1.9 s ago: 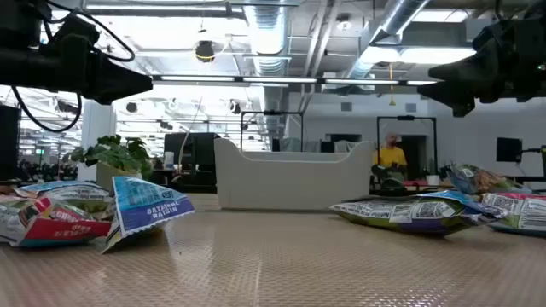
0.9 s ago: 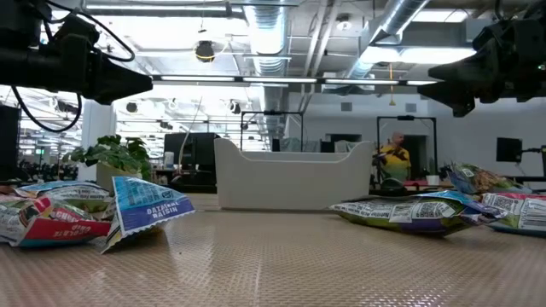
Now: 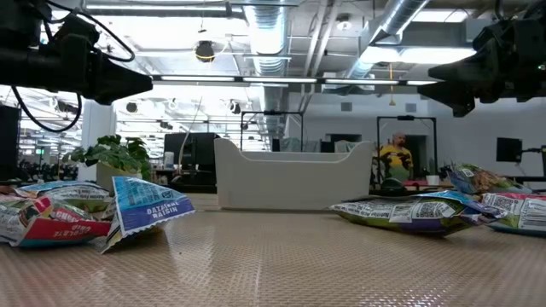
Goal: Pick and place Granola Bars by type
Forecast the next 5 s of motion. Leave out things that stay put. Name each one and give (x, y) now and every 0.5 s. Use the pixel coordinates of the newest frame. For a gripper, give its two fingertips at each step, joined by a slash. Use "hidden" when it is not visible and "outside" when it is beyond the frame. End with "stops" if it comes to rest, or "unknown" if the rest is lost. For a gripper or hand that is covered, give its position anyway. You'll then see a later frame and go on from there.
blue and purple oatmeal raisin bar: (145, 211) (145, 211) (145, 211) (145, 211) (145, 211) (145, 211) (145, 211) (152, 211) (275, 12) hidden hidden
robot's left gripper: (153, 88)/(151, 83) (151, 100)/(150, 80) (171, 84)/(169, 65) (218, 62)/(199, 55) (132, 103)/(75, 102) (150, 170)/(92, 182) (171, 206)/(120, 223) (143, 213)/(129, 216) outside outside outside

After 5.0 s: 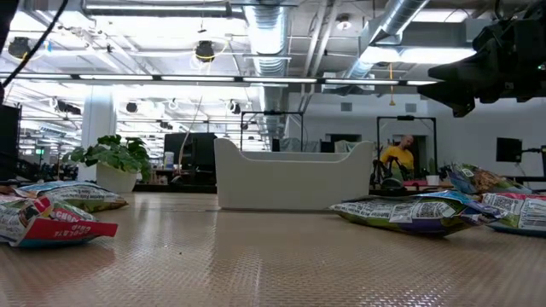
blue and purple oatmeal raisin bar: hidden (311, 69) (278, 103) hidden hidden hidden hidden hidden hidden hidden hidden
robot's left gripper: outside (304, 77)/(305, 77) (287, 108)/(289, 108) (284, 153)/(285, 153) (276, 155)/(281, 156) (297, 119)/(303, 117) (336, 15)/(337, 5) outside (340, 72)/(319, 70) (394, 143)/(376, 155) (402, 175)/(383, 190)

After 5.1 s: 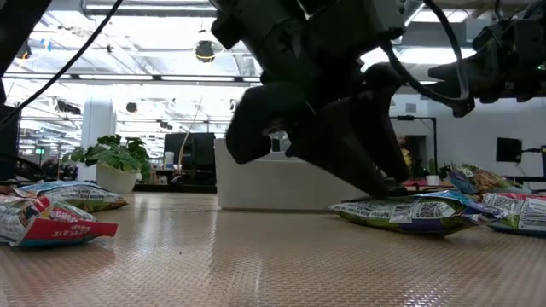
green and purple granola bar: (416, 213) (414, 213) (410, 155) hidden (355, 3) (335, 49) (306, 82) (288, 99) hidden hidden hidden
robot's left gripper: (402, 181)/(382, 196) (394, 208)/(376, 222) (389, 180)/(387, 181) outside outside (340, 50)/(340, 49) (298, 83)/(299, 82) (279, 116)/(280, 116) (274, 154)/(275, 153) (270, 155)/(275, 153) (283, 115)/(288, 111)

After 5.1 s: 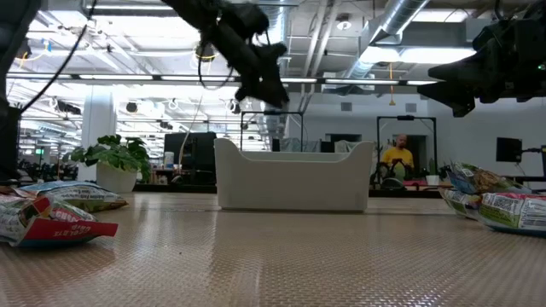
blue and green granola bar: (72, 197) (72, 197) (72, 197) (72, 197) (72, 197) (72, 197) (76, 195) (115, 160) (229, 62) (251, 79) (256, 112)
robot's left gripper: (281, 104)/(287, 99) (279, 34)/(282, 26) (241, 23)/(241, 10) (135, 105)/(143, 94) (88, 149)/(104, 141) (70, 201)/(89, 195) (78, 210)/(94, 204) (131, 173)/(136, 168) (249, 65)/(251, 57) (265, 68)/(267, 62) (267, 110)/(270, 104)

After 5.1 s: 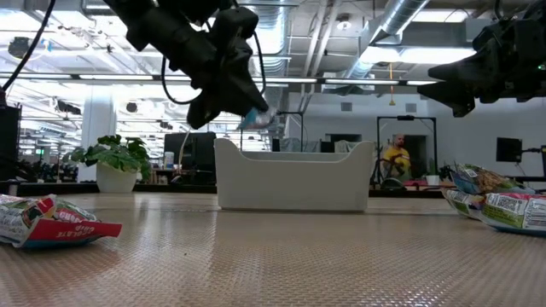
red and blue chocolate chip bar: (51, 223) (51, 223) (51, 223) (51, 223) (52, 220) (54, 208) (83, 196) (197, 109) (312, 21) (303, 95) (290, 119)
robot's left gripper: (262, 116)/(266, 109) (267, 109)/(274, 91) (254, 62)/(241, 44) (70, 90)/(7, 70) (41, 183)/outside (47, 224)/outside (44, 198)/(28, 197) (241, 36)/(237, 32) (312, 24)/(311, 22) (287, 100)/(288, 100) (278, 118)/(280, 117)

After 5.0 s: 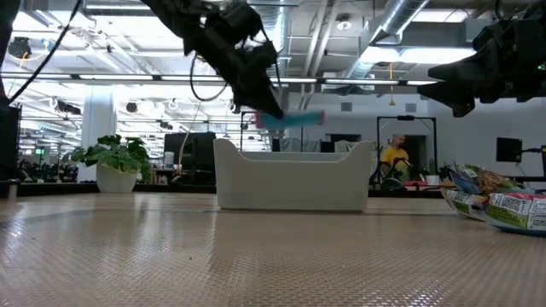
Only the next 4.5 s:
robot's left gripper: (278, 118)/(280, 117) (276, 126)/(280, 122) (254, 99)/(257, 93) (140, 106)/(146, 94) outside outside outside outside outside outside

